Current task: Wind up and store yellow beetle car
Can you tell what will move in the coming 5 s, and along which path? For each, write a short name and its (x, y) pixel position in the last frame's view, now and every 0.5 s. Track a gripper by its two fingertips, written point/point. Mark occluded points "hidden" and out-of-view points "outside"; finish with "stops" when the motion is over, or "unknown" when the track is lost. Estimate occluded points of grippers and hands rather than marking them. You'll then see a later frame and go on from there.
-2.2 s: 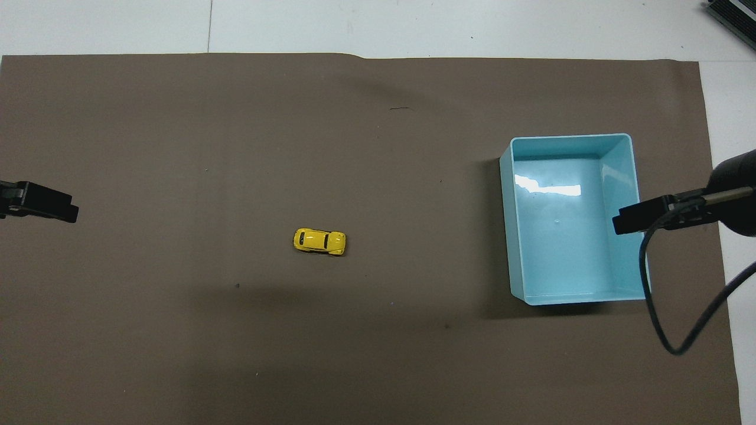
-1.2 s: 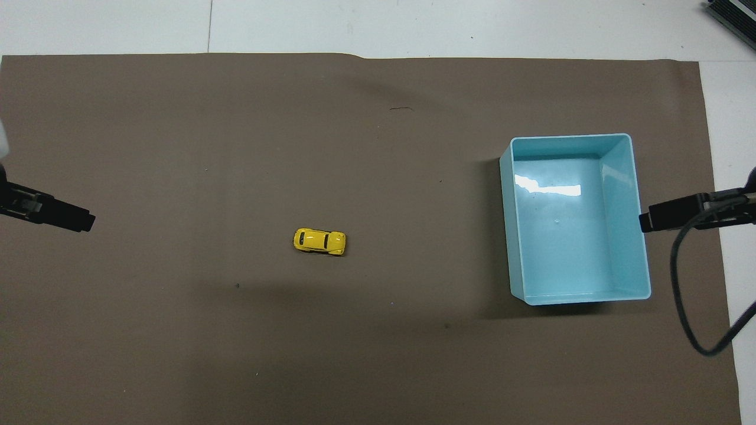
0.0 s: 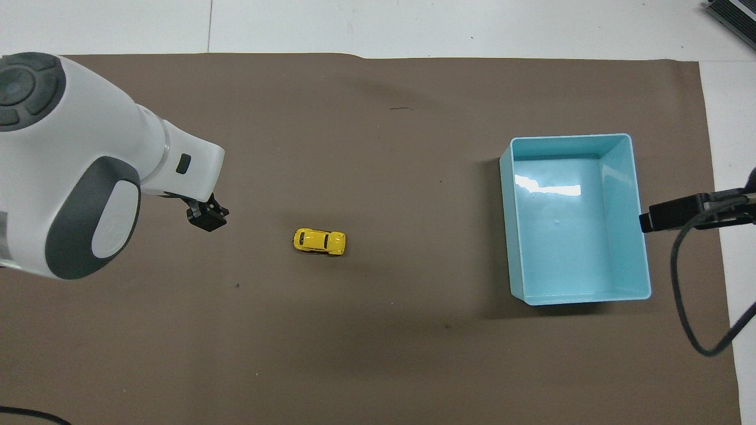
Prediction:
yellow beetle toy car: (320, 241) (320, 241) (320, 241) (320, 241) (320, 240) (320, 240) (319, 241) (316, 241) (304, 241) (283, 242) (259, 243)
robot's left gripper: (221, 211)/(198, 164) (247, 215)/(236, 168) (304, 240)/(300, 196) (315, 257)/(312, 215) (316, 249)/(315, 228) (316, 249)/(314, 229) (316, 251)/(314, 231) (315, 251)/(312, 231) (302, 252)/(299, 232) (277, 251)/(275, 232) (252, 251)/(251, 231)

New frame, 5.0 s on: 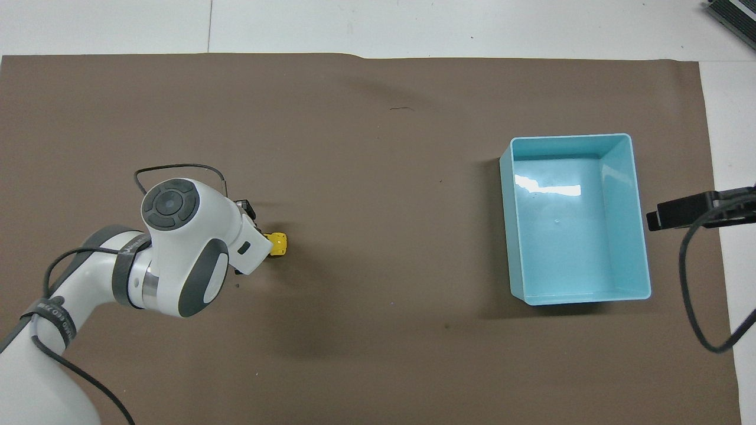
yellow beetle toy car: (261, 243) (236, 242) (256, 246) (368, 243) (471, 239) (481, 241) stops
robot's left gripper: (255, 251)/(253, 231) (231, 250)/(230, 230) (206, 250)/(204, 211) (197, 225)/(182, 181) (160, 205)/(119, 173) (127, 171)/(66, 167) (72, 178)/(3, 184) (63, 185)/outside stops
robot's right gripper: (719, 217)/(653, 222) (719, 217)/(653, 222) (719, 217)/(653, 222) (719, 217)/(653, 222) (717, 219)/(651, 224) (699, 239)/(641, 263) (662, 226)/(624, 271) (589, 216)/(573, 270) (521, 220)/(513, 272) (509, 214)/(504, 262) (500, 211)/(497, 256)

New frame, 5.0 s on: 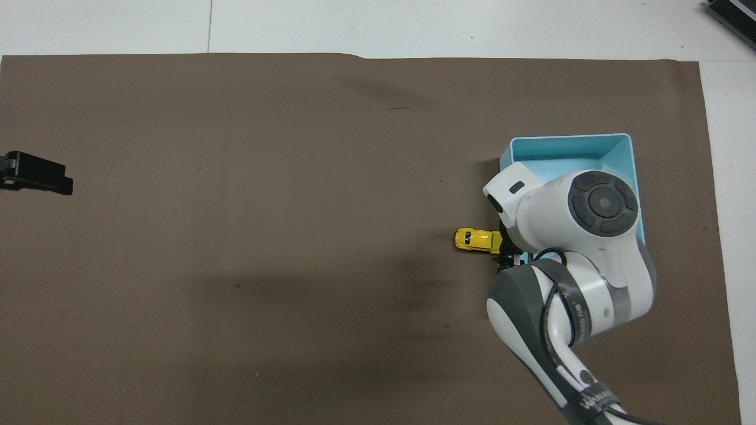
yellow beetle toy car: (481, 241) (481, 241) (481, 241) (480, 241) (471, 236) (460, 225) (468, 221) (511, 209) (549, 211) (559, 217) (563, 225)
robot's right gripper: (503, 210)/(499, 256) (490, 210)/(487, 253) (475, 221)/(474, 259) (474, 229)/(474, 249) (463, 223)/(462, 243) (453, 213)/(451, 233) (460, 209)/(458, 230) (505, 196)/(502, 218) (542, 197)/(542, 219) (557, 208)/(558, 229) (556, 213)/(557, 233)

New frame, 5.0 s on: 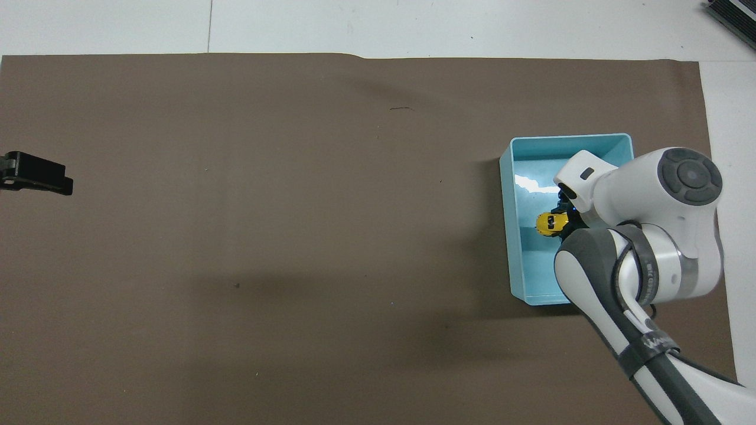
robot's right gripper: (556, 213)/(557, 233) (546, 215)/(548, 235) (549, 213)/(551, 240) (552, 198)/(553, 240) (574, 181)/(560, 226) (612, 181)/(576, 221) (636, 187)/(587, 214) (672, 181)/(614, 194) (701, 194)/(637, 204) (709, 198)/(644, 208) (716, 201)/(650, 211)

